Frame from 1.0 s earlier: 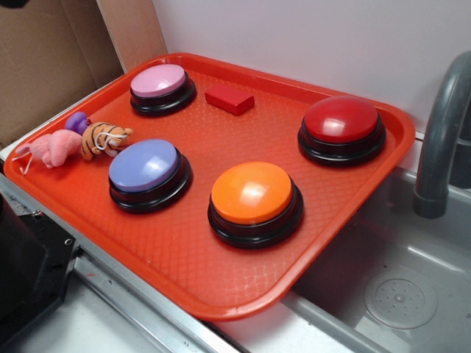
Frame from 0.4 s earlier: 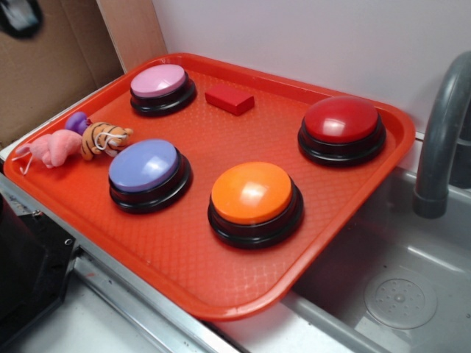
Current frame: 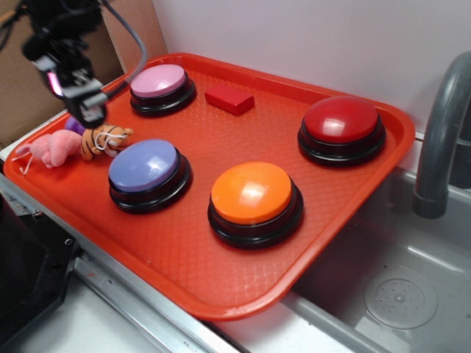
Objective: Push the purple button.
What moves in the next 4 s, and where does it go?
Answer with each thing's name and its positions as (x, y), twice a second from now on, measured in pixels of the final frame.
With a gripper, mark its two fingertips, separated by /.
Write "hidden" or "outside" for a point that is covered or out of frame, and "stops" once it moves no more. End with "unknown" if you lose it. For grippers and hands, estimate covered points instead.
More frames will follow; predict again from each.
purple button with black base: (150, 176) (151, 176) (151, 177) (146, 179) (121, 188) stops
robot's right gripper: (75, 102)/(99, 124) (122, 131)/(144, 161) (122, 130)/(144, 160) (157, 143)/(182, 172) (131, 149)/(157, 178) (80, 129)/(111, 155) (71, 126)/(104, 151) (69, 124)/(102, 149) (56, 76)/(94, 95)

